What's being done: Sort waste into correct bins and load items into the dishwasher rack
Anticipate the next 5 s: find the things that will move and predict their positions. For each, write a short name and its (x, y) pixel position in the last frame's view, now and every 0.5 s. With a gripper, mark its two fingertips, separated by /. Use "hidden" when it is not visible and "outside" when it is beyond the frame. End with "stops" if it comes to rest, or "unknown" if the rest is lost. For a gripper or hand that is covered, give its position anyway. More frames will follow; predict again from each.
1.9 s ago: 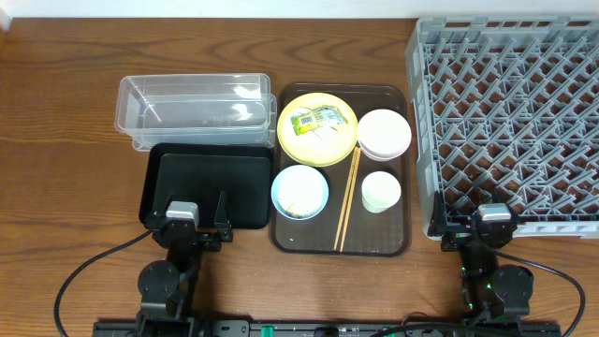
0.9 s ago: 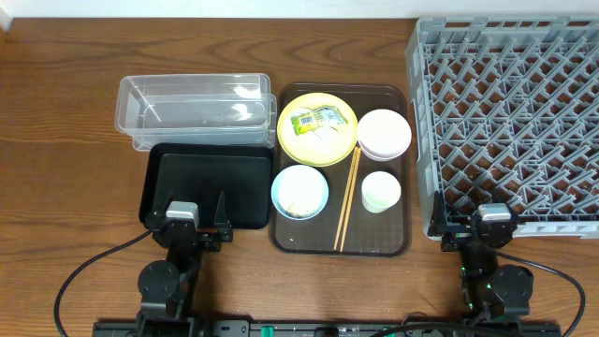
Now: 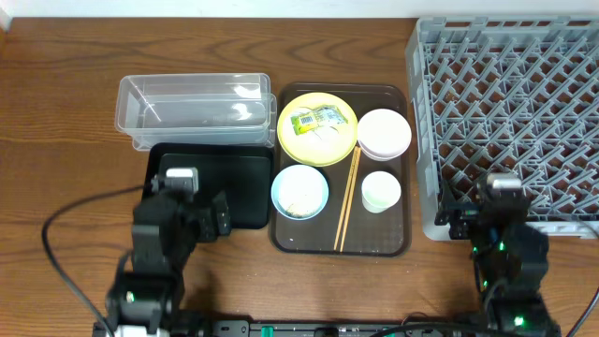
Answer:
yellow-green snack wrapper: (318, 119) (318, 119) (318, 119) (318, 119) (322, 117) (327, 107) (266, 72) (214, 100) (196, 118) stops
robot's left gripper: (177, 195)/(223, 193) (186, 172)/(233, 170) (235, 98)/(277, 113) (304, 103)/(331, 128) (307, 130)/(322, 144) (311, 136)/(312, 137) (255, 96)/(256, 96) (220, 102)/(242, 103) (289, 106)/(312, 119) (306, 127)/(325, 142) (313, 141)/(314, 142)
robot's right gripper: (443, 181)/(497, 180) (440, 165)/(492, 163) (437, 162)/(488, 160) stops

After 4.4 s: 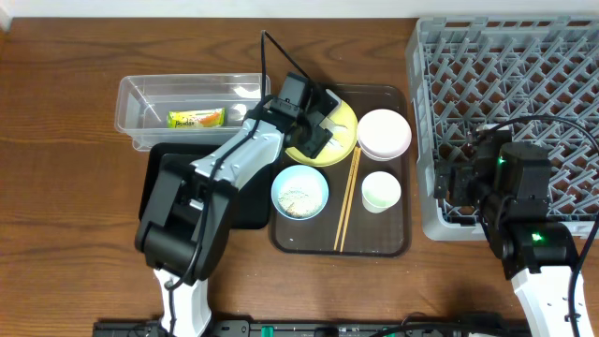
crumpled white tissue: (321, 131) (319, 129) (282, 101) (237, 104) (222, 117) stops
light blue bowl: (299, 192) (299, 192) (299, 192) (299, 192) (299, 192) (299, 192) (299, 191) (279, 174) (241, 169) (230, 175) (235, 179)
rice food scraps: (299, 200) (299, 200) (299, 200) (299, 200) (299, 200) (299, 201) (298, 199) (278, 184) (235, 179) (212, 197) (217, 198)
robot's left gripper: (305, 124)/(325, 140) (314, 141)/(314, 142) (282, 103)/(283, 103) (209, 100)/(231, 101) (252, 136)/(276, 138) (312, 185)/(332, 190) (323, 201)/(324, 201) (306, 180)/(307, 180) (261, 167)/(262, 167) (235, 161)/(235, 160) (235, 158)/(235, 157)

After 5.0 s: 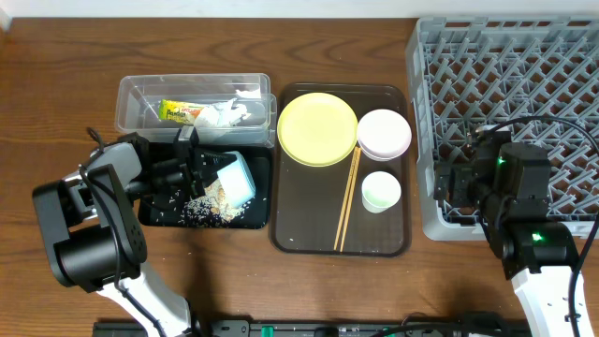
light blue bowl: (235, 179) (234, 176) (234, 172) (235, 172) (253, 168) (307, 174) (320, 190) stops
pale green cup: (381, 192) (381, 192) (381, 192) (381, 192) (381, 192) (381, 192) (381, 192) (381, 192) (374, 195) (361, 161) (352, 132)
robot's left gripper: (235, 158)/(235, 157) (234, 154)/(234, 153) (234, 154)/(234, 153) (233, 155)/(233, 154) (272, 165)/(273, 164) (331, 185)/(332, 186) (338, 200)/(348, 207) (354, 161)/(370, 173) (359, 185)/(364, 189) (354, 163)/(355, 163) (332, 125)/(333, 125)
robot's right gripper: (436, 164)/(487, 162) (436, 165)/(487, 163) (436, 165)/(487, 163) (436, 165)/(487, 163) (436, 165)/(487, 163) (436, 165)/(487, 162) (436, 165)/(487, 162) (436, 165)/(487, 162) (436, 165)/(487, 163) (435, 156)/(486, 154) (374, 164)/(400, 142)

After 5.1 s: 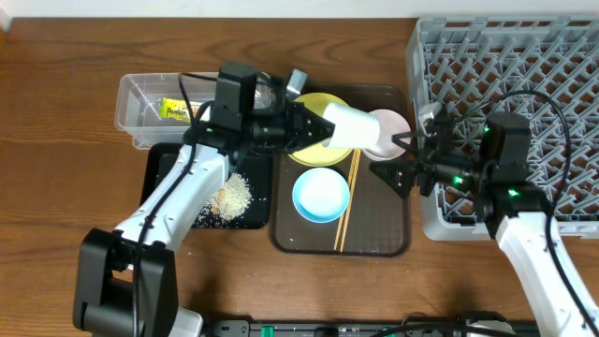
pale green cup: (351, 127) (360, 137) (369, 147) (370, 147) (373, 150) (394, 143) (414, 136) (484, 151) (510, 171) (509, 177) (509, 177)
robot's left gripper: (339, 131)/(339, 131) (354, 148)/(354, 147) (356, 151)/(357, 151) (358, 153)/(358, 152) (360, 155)/(361, 155) (354, 154)/(359, 150) (276, 150)/(289, 148) (230, 147)/(246, 146) (228, 148)/(245, 146) (225, 153)/(244, 151) (207, 167)/(228, 164)
robot's right gripper: (370, 164)/(390, 138) (371, 170)/(376, 134) (372, 168)/(375, 140) (373, 170)/(375, 137) (372, 168)/(374, 139) (371, 160)/(376, 138) (402, 147)/(421, 141) (482, 152)/(513, 158) (509, 167)/(539, 176) (493, 170)/(527, 181) (481, 137)/(518, 149)

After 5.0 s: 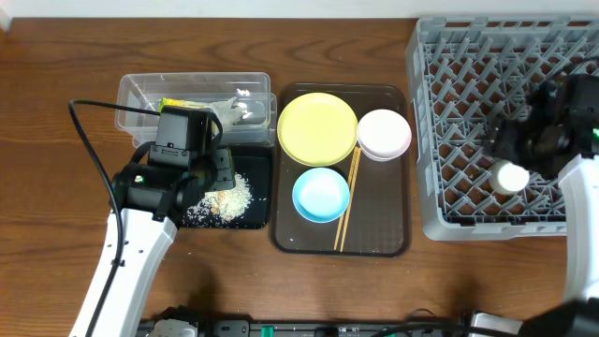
light blue bowl: (321, 195) (321, 195) (321, 195) (339, 163) (435, 61) (468, 27) (475, 27) (462, 43) (450, 56) (449, 66) (450, 68)
robot's right gripper: (481, 137)/(518, 149) (386, 159)/(414, 156) (340, 188)/(352, 186) (360, 162)/(360, 162) (488, 53)/(488, 53) (531, 17)/(531, 17) (507, 26)/(507, 26) (485, 46)/(485, 46) (451, 73)/(470, 70) (404, 99)/(430, 94) (397, 137)/(418, 140)

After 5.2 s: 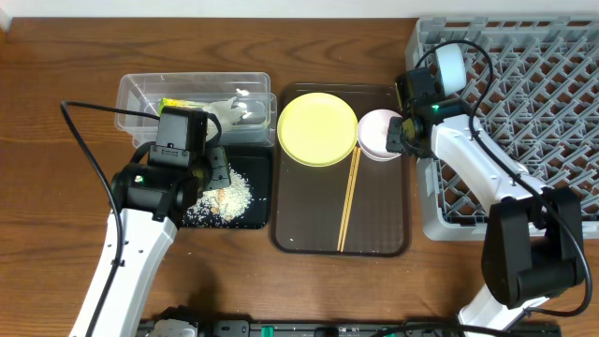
pale pink bowl: (384, 135) (382, 138) (383, 134) (447, 60) (532, 16) (528, 37) (512, 56) (498, 71) (494, 78) stops
robot's right gripper: (397, 141)/(418, 144) (395, 155)/(403, 156) (411, 137)/(411, 137) (494, 47)/(494, 47) (583, 10)/(583, 10) (560, 51)/(560, 51) (540, 67)/(540, 67) (499, 88)/(530, 87) (398, 127)/(423, 124) (345, 186)/(365, 183) (347, 193)/(364, 192)

